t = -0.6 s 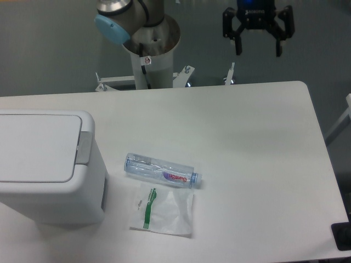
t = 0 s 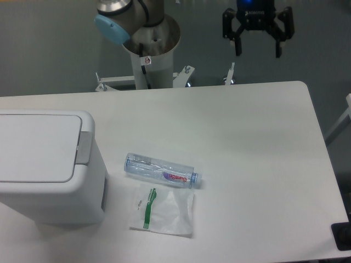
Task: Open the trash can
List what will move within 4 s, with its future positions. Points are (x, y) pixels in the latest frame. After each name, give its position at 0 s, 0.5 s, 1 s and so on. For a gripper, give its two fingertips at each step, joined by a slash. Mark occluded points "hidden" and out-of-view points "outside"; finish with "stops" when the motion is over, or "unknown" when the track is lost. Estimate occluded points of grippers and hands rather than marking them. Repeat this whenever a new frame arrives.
gripper: (279, 54)/(242, 54) (278, 55)/(241, 54) (269, 61)/(231, 60) (228, 75)/(189, 76) (178, 111)/(137, 110) (154, 137)/(111, 136) (139, 153)/(95, 152) (132, 156)/(89, 154) (130, 156)/(87, 154)

